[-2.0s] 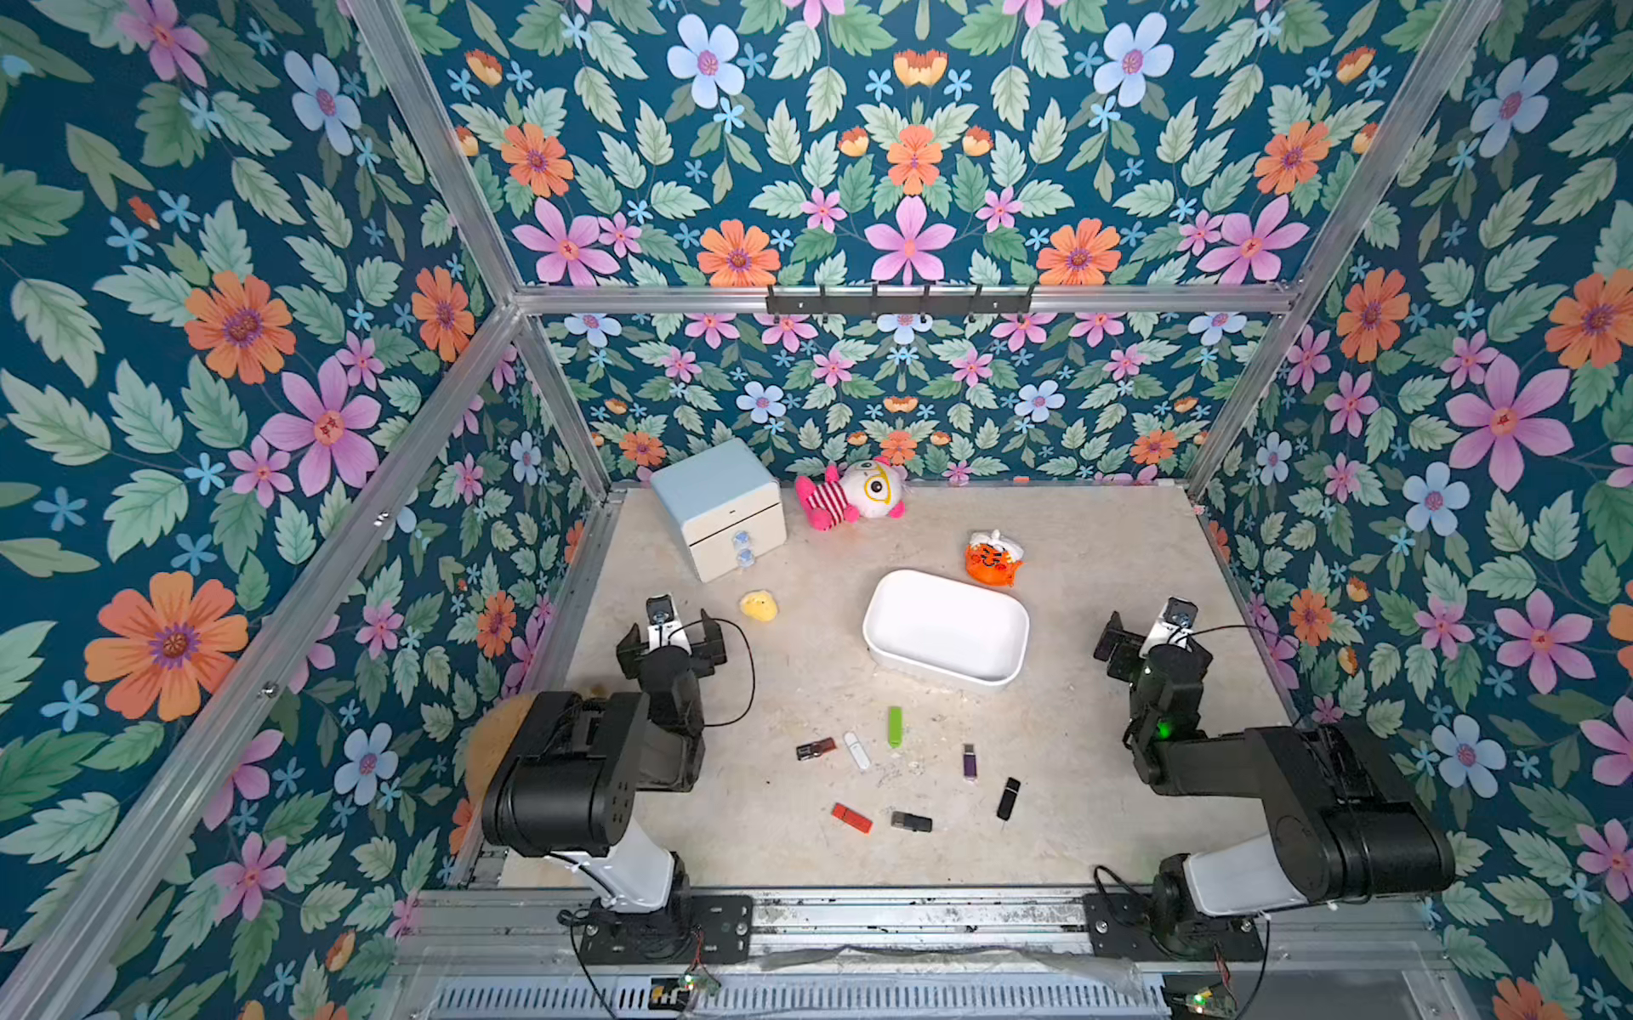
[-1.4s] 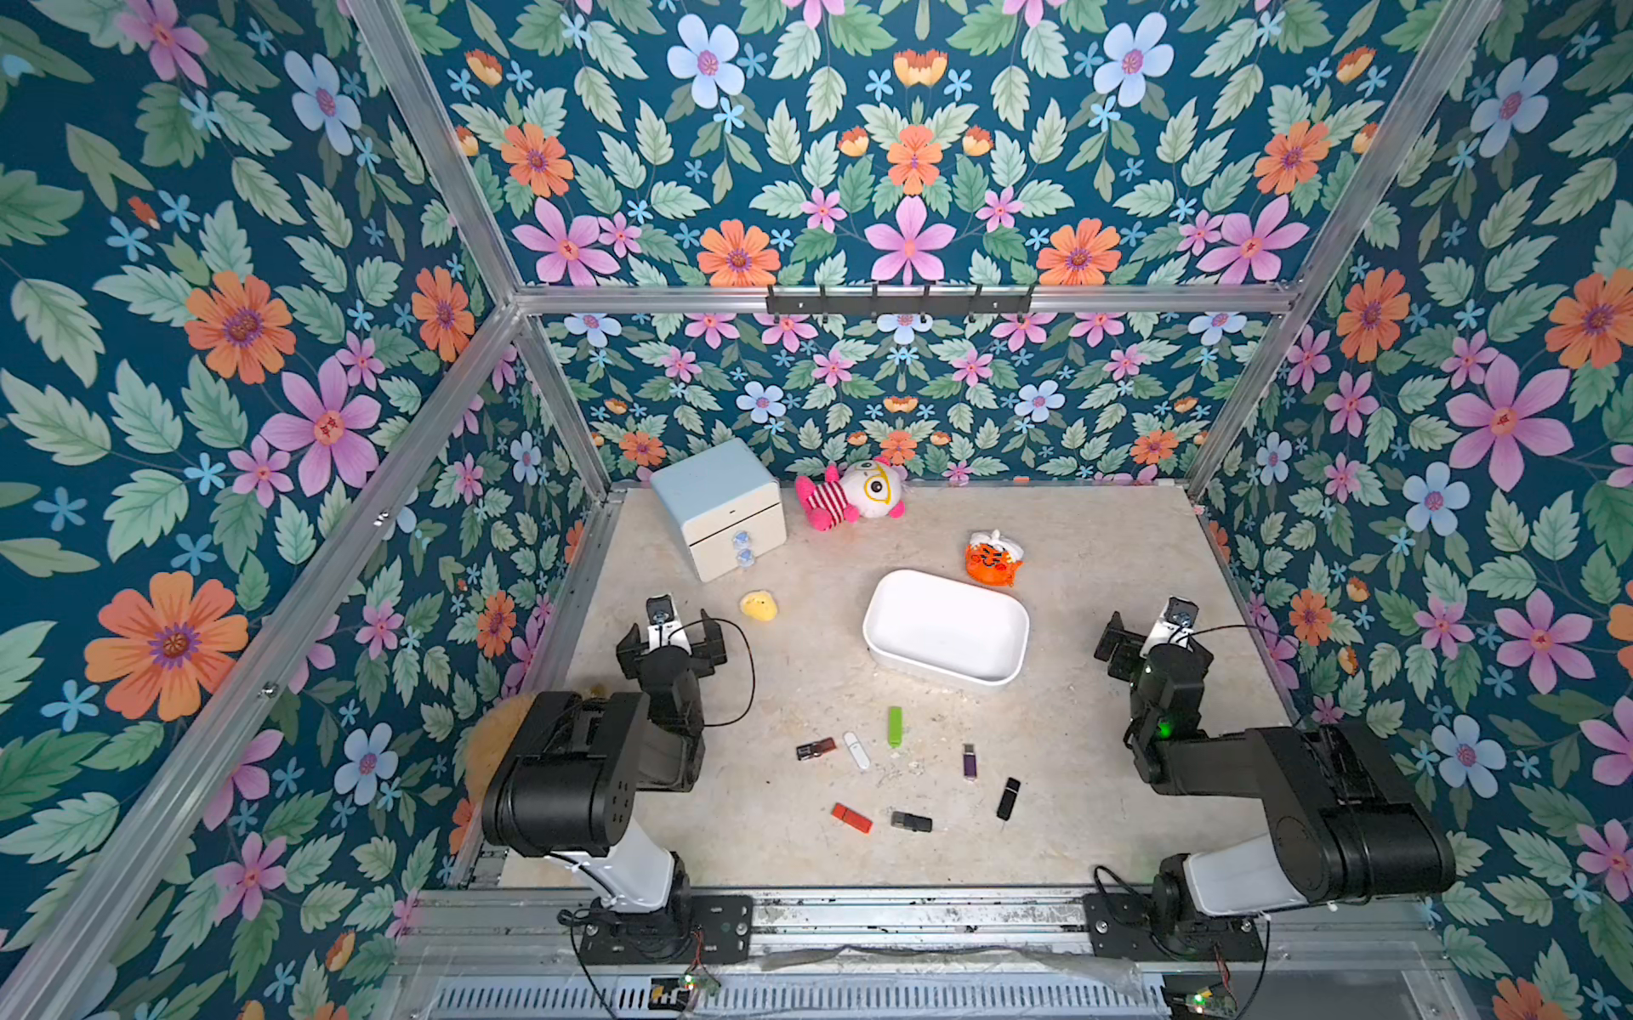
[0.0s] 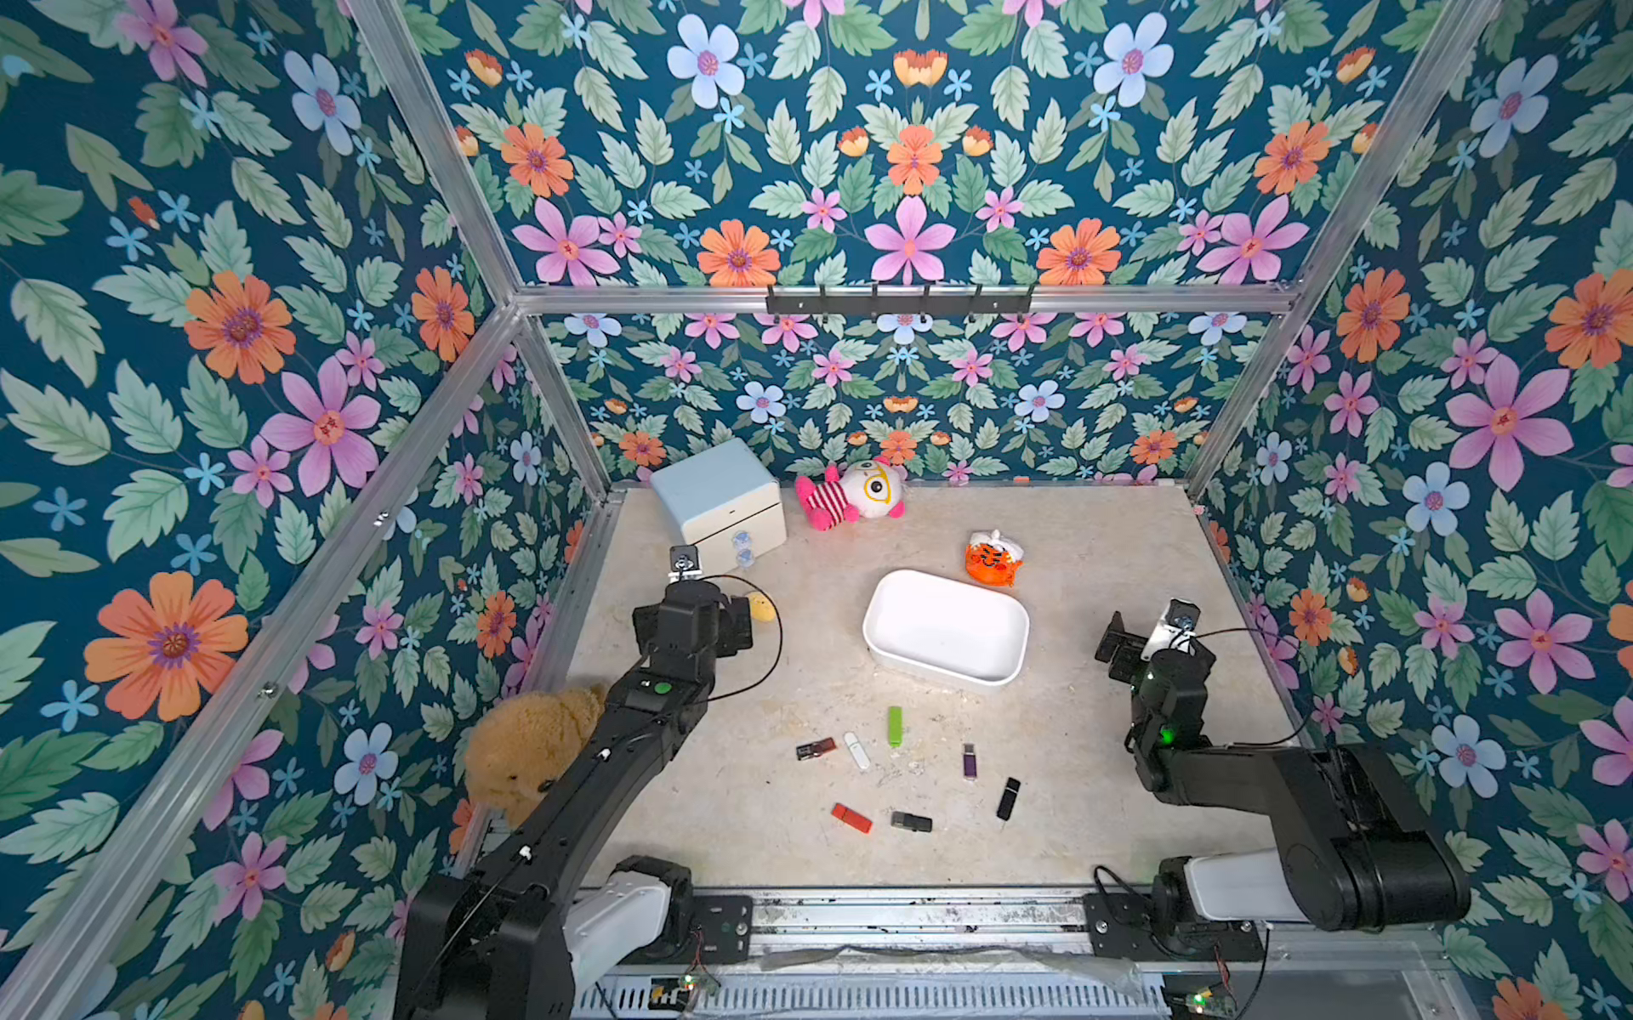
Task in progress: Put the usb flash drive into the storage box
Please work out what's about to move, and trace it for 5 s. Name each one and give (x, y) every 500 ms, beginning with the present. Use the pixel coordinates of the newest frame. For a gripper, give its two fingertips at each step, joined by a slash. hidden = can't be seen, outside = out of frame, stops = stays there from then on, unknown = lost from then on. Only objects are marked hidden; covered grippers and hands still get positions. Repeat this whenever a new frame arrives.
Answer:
black USB flash drive: (1008, 798) (1008, 798) (1008, 798) (1008, 798) (1008, 798) (1008, 798) (1008, 798) (1008, 801) (1013, 758) (1011, 671) (993, 633)
robot's left gripper: (661, 607)/(730, 599) (668, 620)/(736, 613) (685, 638)/(752, 630) (707, 656)/(773, 650) (715, 706)/(782, 693) (718, 720)/(785, 708) (724, 734)/(792, 722) (742, 764)/(810, 752) (762, 750)/(829, 749) (762, 752)/(827, 759) (755, 745)/(819, 749)
robot's right gripper: (1118, 616)/(1182, 635) (1114, 547)/(1190, 567) (1063, 682)/(1138, 704) (1020, 756)/(1074, 777) (997, 770)/(1037, 782) (992, 785)/(1026, 793) (995, 797)/(1021, 804) (1010, 804)/(1011, 804) (1007, 755)/(1014, 757) (1016, 667)/(1024, 670) (990, 630)/(998, 631)

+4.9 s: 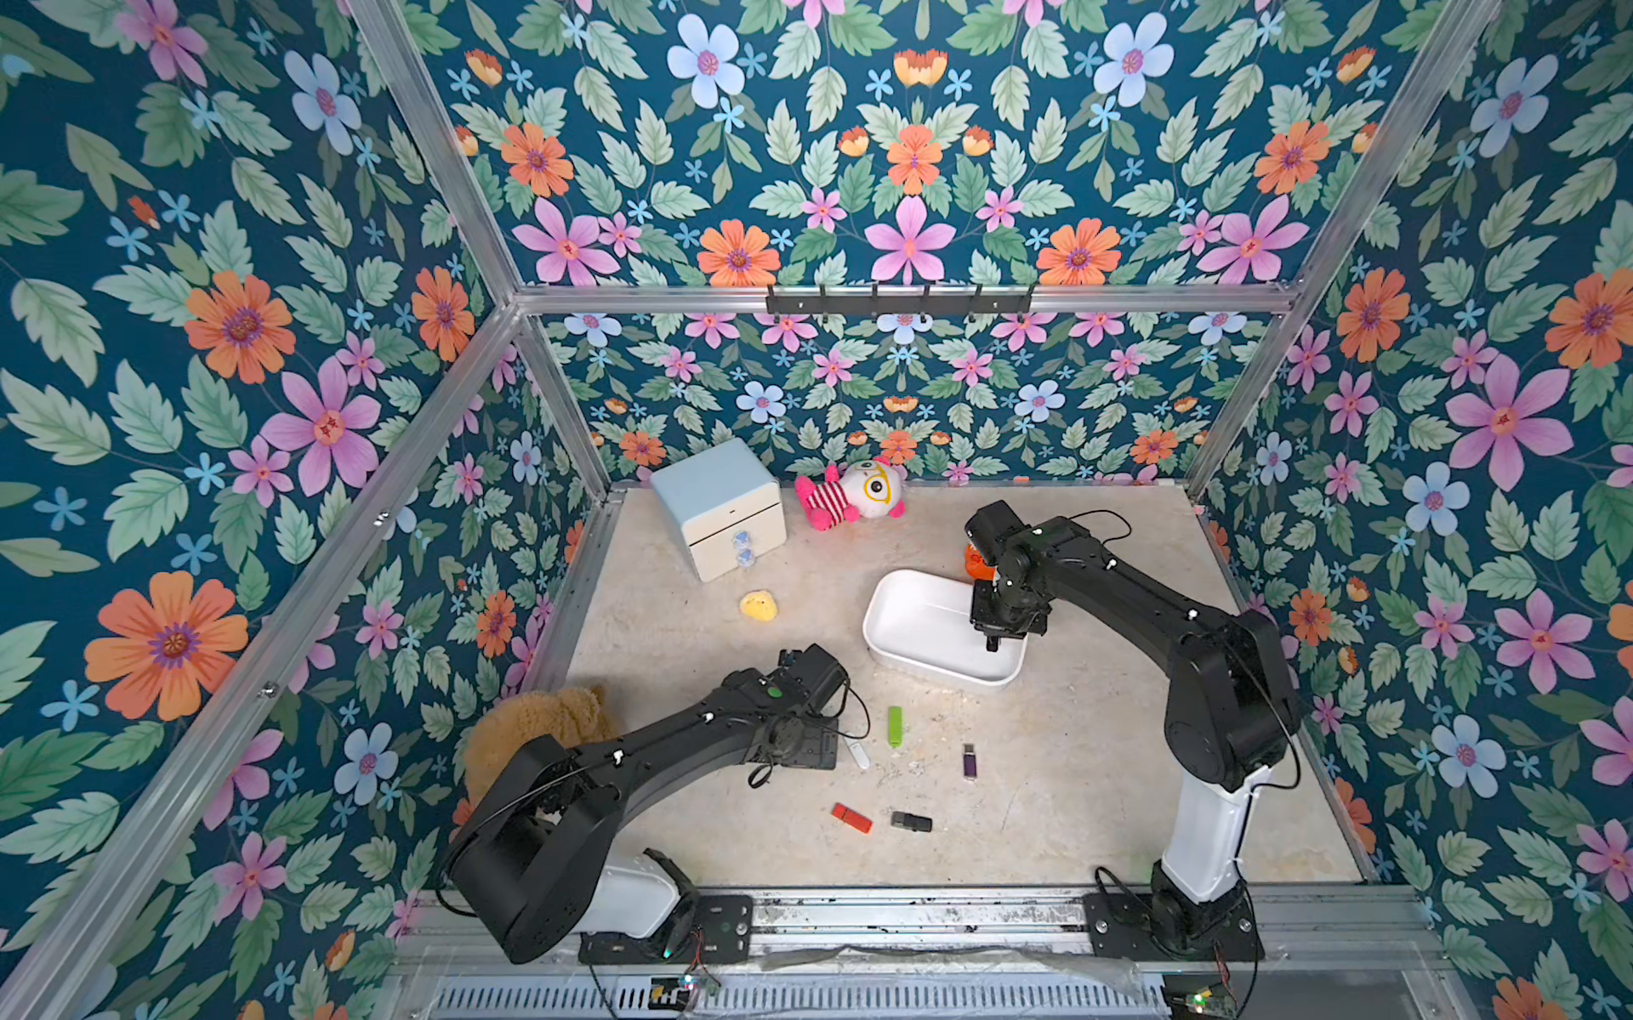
robot's left gripper: (755, 745)/(819, 749) (760, 746)/(823, 754) (761, 746)/(824, 755) (768, 746)/(826, 754) (775, 748)/(828, 755) (786, 748)/(820, 752) (795, 745)/(812, 747) stops
robot's right gripper: (990, 631)/(999, 632) (991, 636)/(999, 637) (993, 640)/(1001, 641) (989, 639)/(1004, 640) (984, 625)/(1007, 628) (968, 615)/(993, 617) (964, 670)/(996, 670) (965, 722)/(999, 723) (956, 749)/(984, 749) (957, 757)/(981, 757) (961, 762)/(984, 762)

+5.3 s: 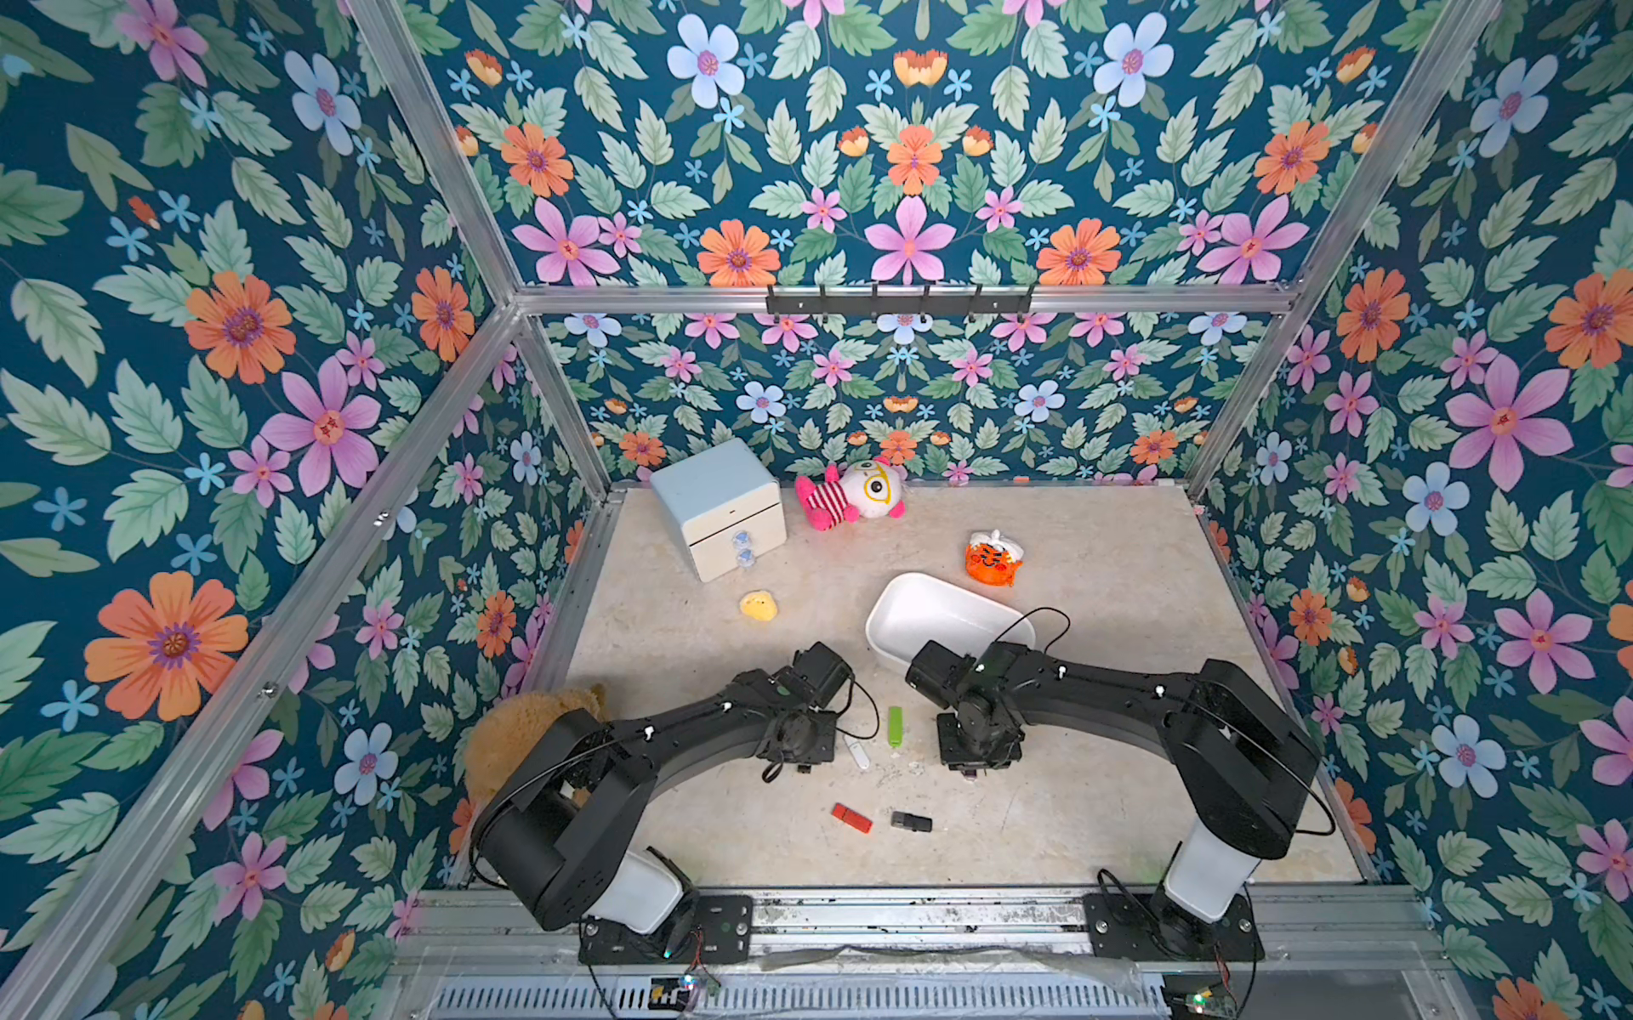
robot's right gripper: (959, 763)/(982, 762) (961, 768)/(986, 765) (961, 768)/(983, 765) (954, 769)/(980, 765) (960, 751)/(987, 748) (968, 724)/(994, 721) (957, 753)/(989, 748) (958, 761)/(983, 757) (954, 763)/(980, 758) (956, 766)/(985, 760) (980, 719)/(1009, 716)

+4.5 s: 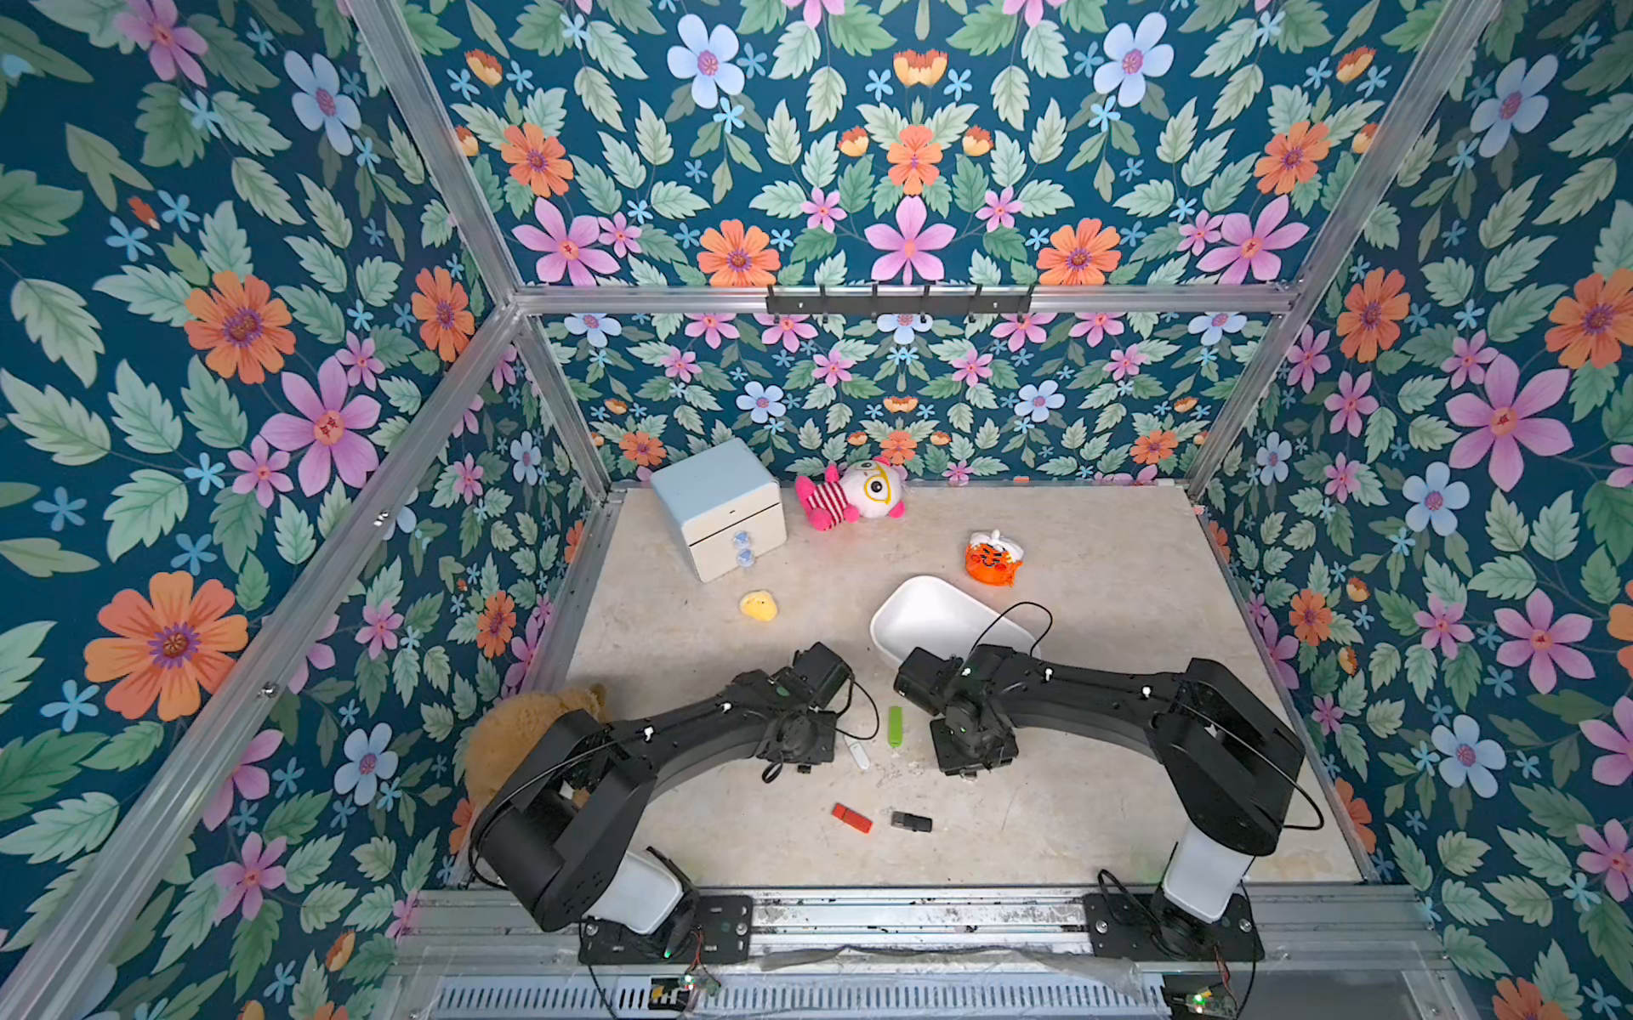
purple USB flash drive: (970, 760) (970, 760) (970, 760) (970, 760) (970, 760) (970, 760) (969, 760) (967, 760) hidden hidden (991, 624)
maroon USB flash drive: (806, 757) (806, 757) (806, 757) (806, 757) (806, 757) (805, 759) (802, 764) (797, 770) (804, 729) (825, 643) (850, 597)
robot's left gripper: (802, 750)/(814, 751) (802, 750)/(814, 751) (802, 750)/(814, 751) (802, 750)/(814, 751) (801, 751)/(814, 751) (801, 751)/(814, 751) (799, 754)/(812, 755) (794, 762)/(806, 763) (796, 745)/(809, 746) (823, 631)/(835, 632) (842, 584)/(854, 585)
robot's right gripper: (957, 764)/(986, 759) (984, 716)/(1013, 713) (986, 699)/(1019, 695) (973, 751)/(1002, 746) (958, 764)/(985, 759) (957, 769)/(979, 765) (961, 768)/(969, 766) (964, 765)/(970, 764) (997, 671)/(1005, 671) (999, 622)/(1006, 623) (989, 627)/(996, 628)

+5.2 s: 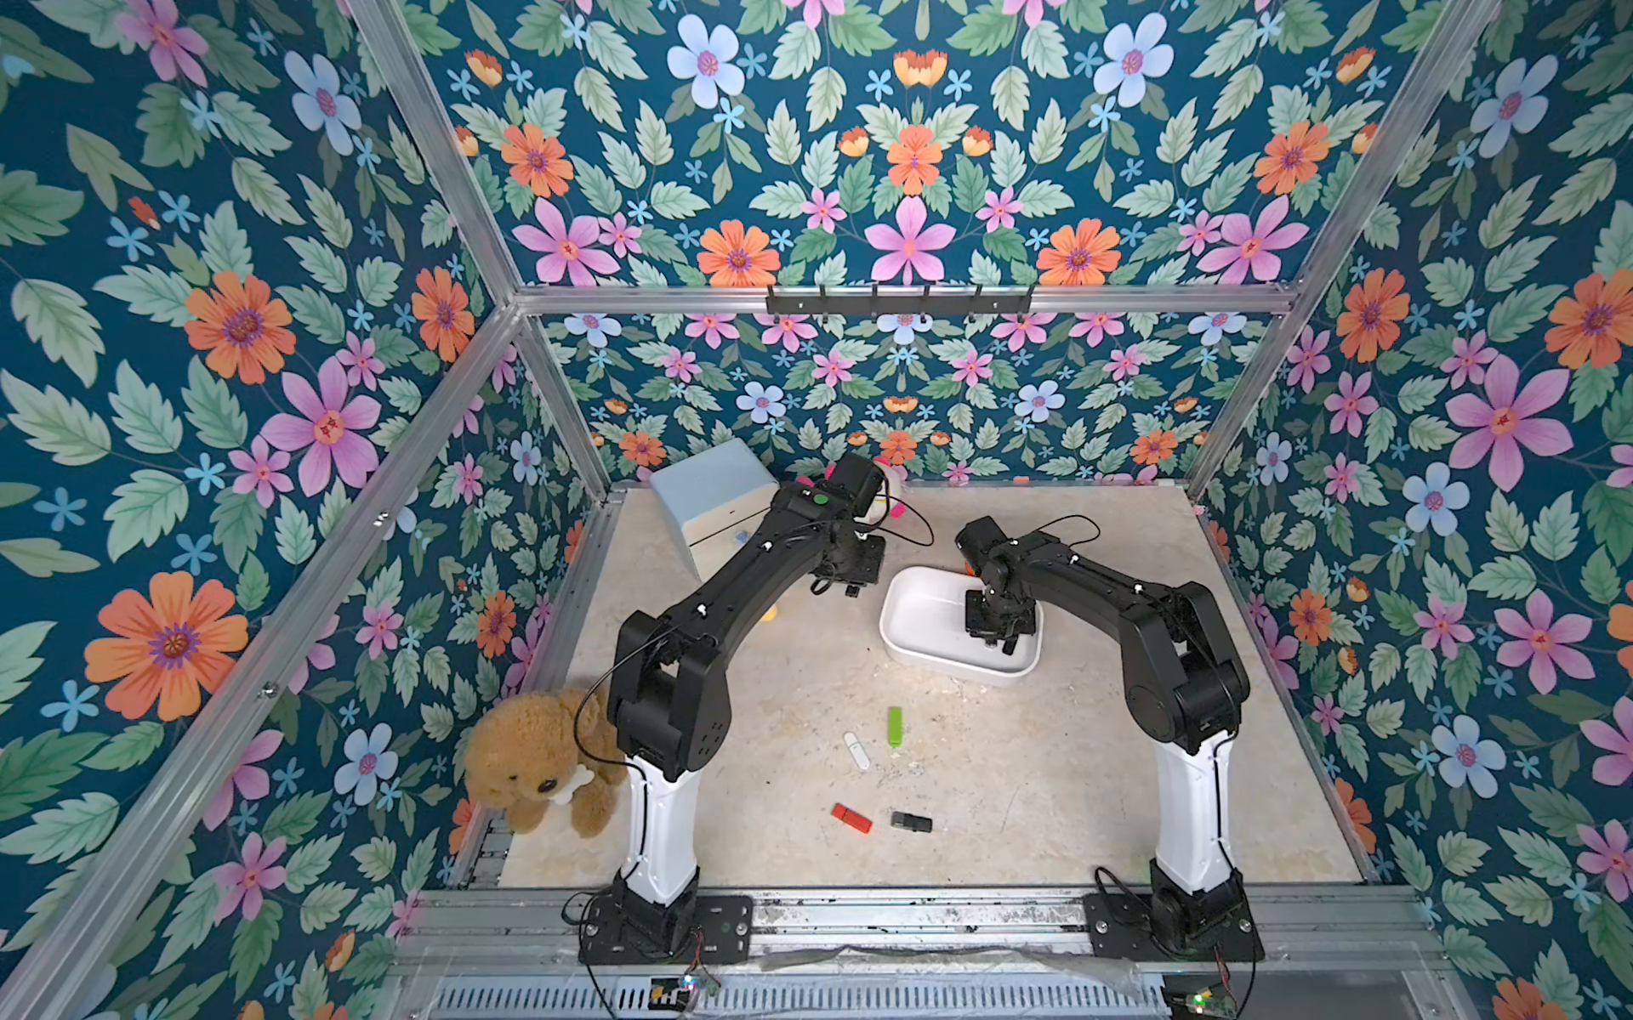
maroon USB flash drive: (855, 581) (860, 574) (870, 569) (906, 592) (910, 609) (902, 621) stops
robot's left gripper: (853, 570)/(864, 572) (858, 562)/(869, 564) (869, 553)/(881, 555) (910, 580)/(921, 582) (912, 598)/(922, 601) (902, 612)/(913, 615) (894, 622)/(904, 626) (892, 617)/(912, 624) (845, 587)/(885, 595) (766, 665)/(821, 666) (733, 718)/(798, 707)
robot's right gripper: (989, 634)/(996, 635) (984, 635)/(1003, 636) (985, 593)/(1014, 597) (1048, 612)/(1089, 623) (1048, 633)/(1091, 649) (1031, 640)/(1073, 655) (1032, 639)/(1076, 654) (1042, 643)/(1088, 659) (996, 671)/(1046, 676) (929, 784)/(975, 763) (902, 827)/(940, 790)

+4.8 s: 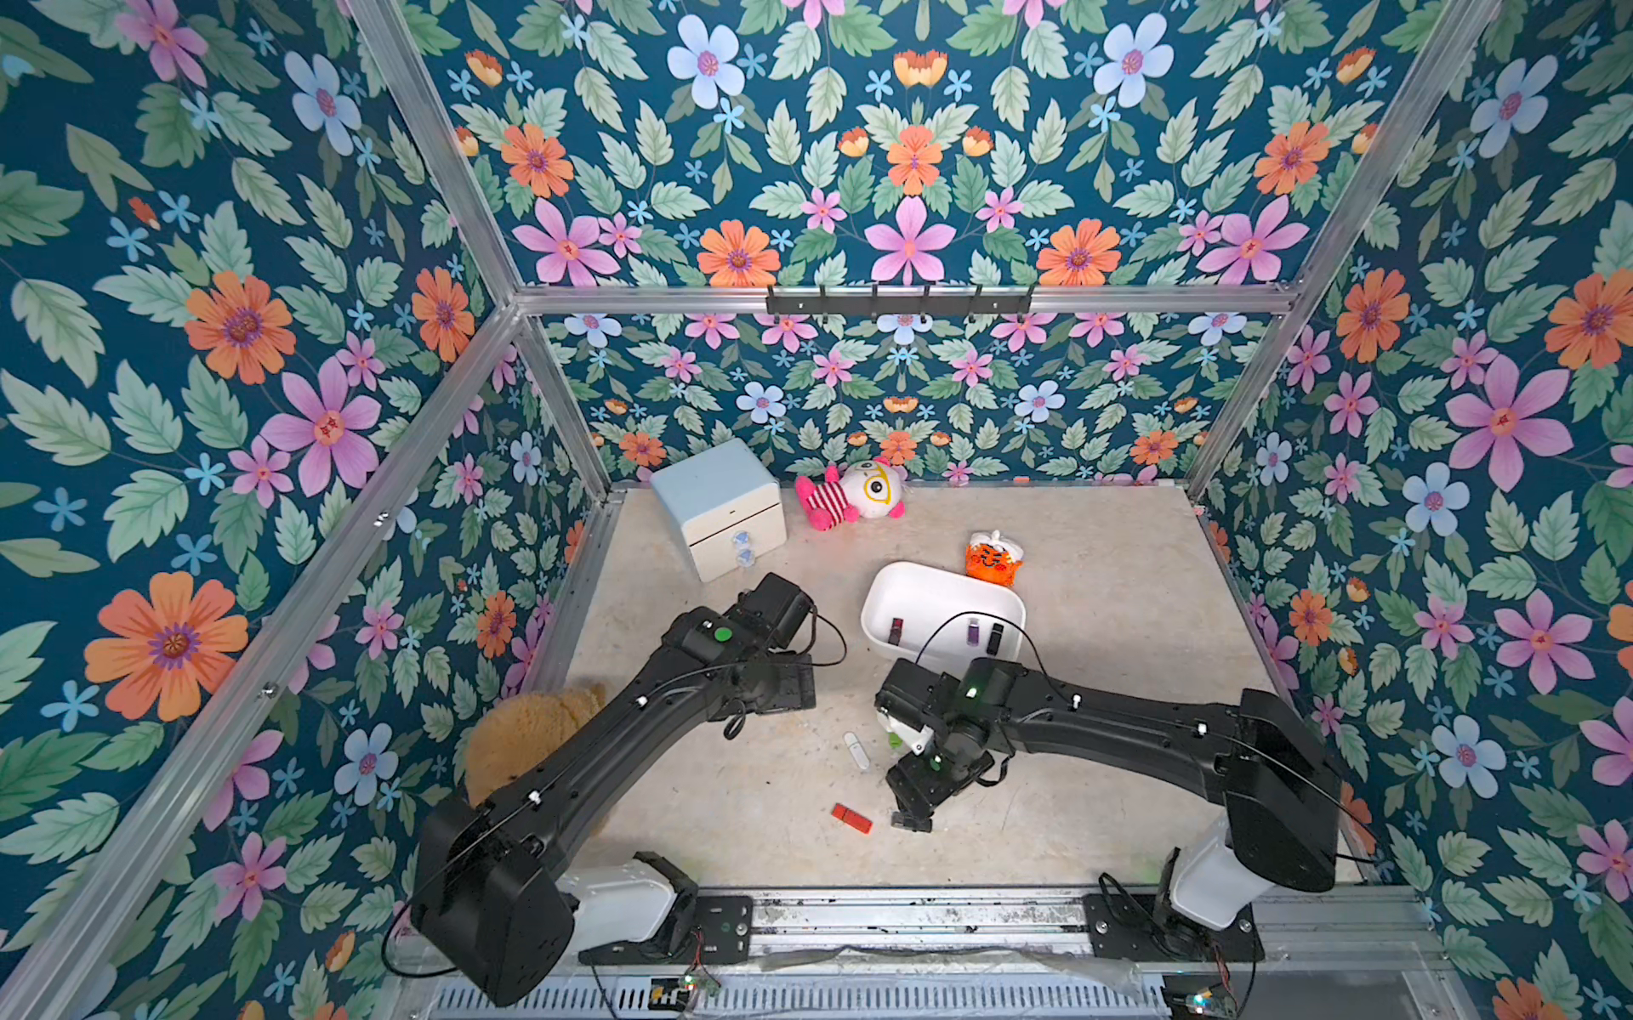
robot's left gripper: (739, 700)/(802, 693) (723, 731)/(790, 717) (722, 739)/(788, 725) (724, 739)/(789, 726) (730, 756)/(792, 744) (762, 788)/(821, 782) (773, 815)/(828, 811) (782, 826)/(838, 824) (774, 816)/(834, 820) (794, 796)/(855, 795) (816, 815)/(873, 815)
robot's right gripper: (904, 809)/(946, 778) (895, 831)/(929, 795) (896, 838)/(925, 804) (905, 833)/(925, 811) (911, 826)/(918, 819) (922, 803)/(928, 799) (948, 751)/(957, 747) (985, 729)/(995, 727) (1000, 732)/(1010, 729) (1011, 728)/(1021, 725) (1037, 716)/(1047, 714)

